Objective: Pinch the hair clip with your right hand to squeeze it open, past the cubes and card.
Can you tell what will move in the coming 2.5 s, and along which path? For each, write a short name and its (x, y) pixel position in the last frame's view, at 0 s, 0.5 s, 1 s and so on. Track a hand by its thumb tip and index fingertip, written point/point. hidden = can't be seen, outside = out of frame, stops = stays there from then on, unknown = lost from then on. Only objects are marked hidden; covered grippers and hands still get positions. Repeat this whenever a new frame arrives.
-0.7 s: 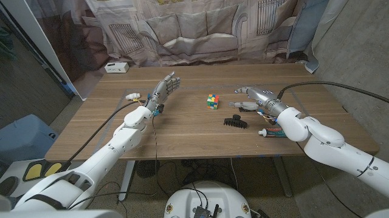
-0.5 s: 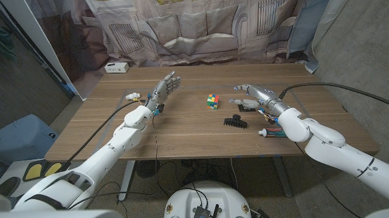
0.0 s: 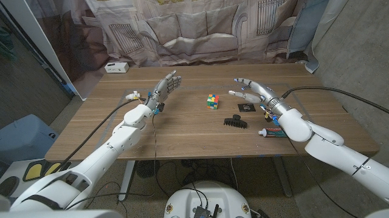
right robot hand: (229, 92)/(234, 79) (236, 83)/(238, 73) (242, 75)/(244, 67) (248, 75)/(252, 64) (251, 77)/(255, 66) (250, 79)/(255, 68)

